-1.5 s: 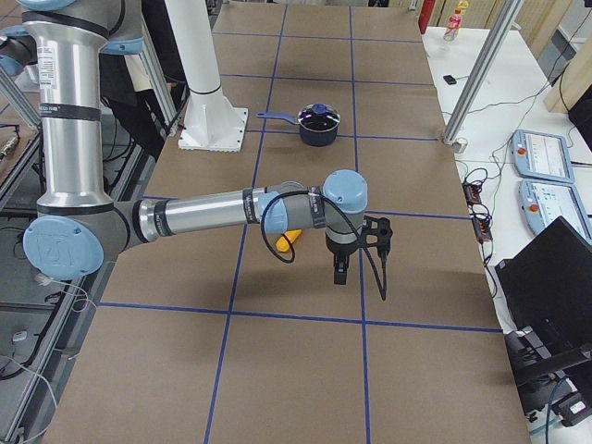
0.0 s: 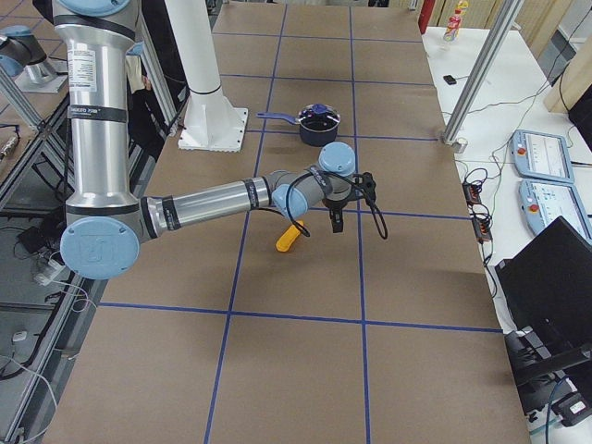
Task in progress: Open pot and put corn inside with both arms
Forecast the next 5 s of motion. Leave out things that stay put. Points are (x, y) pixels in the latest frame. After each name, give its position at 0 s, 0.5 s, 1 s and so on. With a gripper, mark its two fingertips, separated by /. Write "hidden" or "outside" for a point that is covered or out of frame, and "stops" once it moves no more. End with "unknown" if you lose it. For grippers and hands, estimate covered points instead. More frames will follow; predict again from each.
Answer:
yellow corn cob: (290, 237) (290, 237) (290, 237) (290, 237) (290, 237) (289, 236) (288, 236) (288, 234) (290, 232) (298, 224) (305, 216)
robot's left gripper: outside (344, 16)/(344, 24) (337, 39)/(338, 48) (333, 58)/(336, 69) (331, 74)/(335, 86) (330, 89)/(333, 101) (327, 96)/(330, 109) (324, 100)/(327, 113) (321, 104)/(322, 117) stops
robot's right gripper: (331, 202)/(335, 228) (306, 206)/(312, 228) (288, 214)/(300, 233) (283, 218)/(297, 236) (284, 223)/(299, 239) (285, 227)/(296, 239) (287, 228)/(294, 236) (288, 227)/(294, 233) (291, 225)/(296, 232) (297, 220)/(302, 227) (306, 211)/(310, 217)

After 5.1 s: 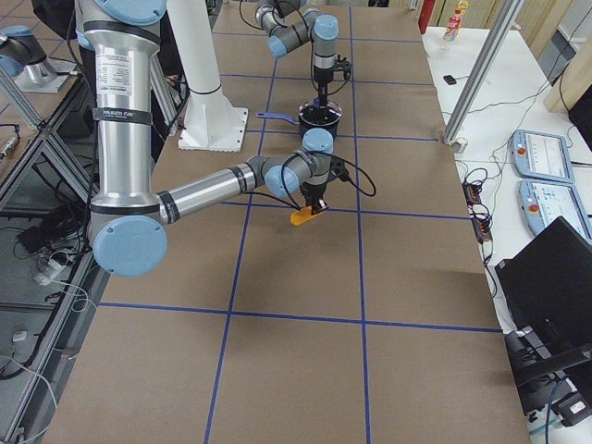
yellow corn cob: (307, 214) (314, 181) (321, 149) (316, 129) (312, 118) (311, 114) (310, 110) (313, 110) (315, 113) (317, 119) (318, 125)
glass lid with blue knob: (320, 111) (328, 85) (336, 59) (334, 53) (331, 53) (329, 56) stops
robot's left gripper: (322, 103)/(322, 111) (330, 80)/(328, 88) (340, 51)/(336, 59) (339, 46)/(335, 52) (331, 47)/(326, 53) (330, 49)/(325, 55) (330, 50)/(325, 56) (331, 45)/(324, 53) (334, 38)/(327, 45) (334, 36)/(328, 41) (335, 30)/(330, 35)
robot's right gripper: (309, 206)/(314, 213) (325, 177)/(329, 183) (324, 142)/(327, 149) (317, 122)/(319, 128) (310, 111)/(312, 117) (311, 107)/(312, 113) (311, 105)/(313, 111) (314, 104)/(315, 110) (318, 108)/(319, 113) (322, 113)/(324, 118) (327, 105)/(331, 118)

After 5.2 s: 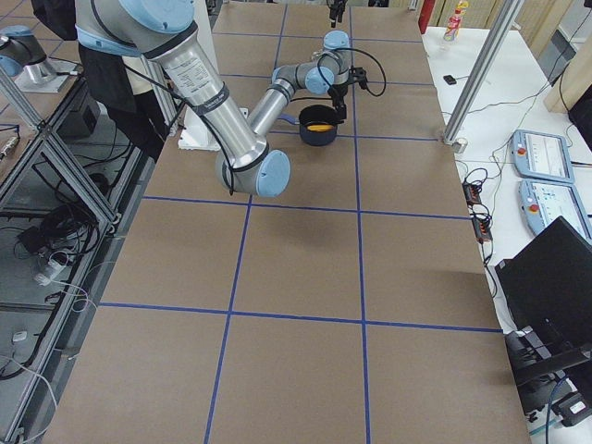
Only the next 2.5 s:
robot's left gripper: (338, 21)/(332, 26) outside/(336, 5) outside outside stops
robot's right gripper: (335, 107)/(341, 123) (353, 138)/(362, 157) (366, 188)/(376, 213) (362, 224)/(368, 254) (355, 243)/(358, 274) (354, 252)/(356, 283)

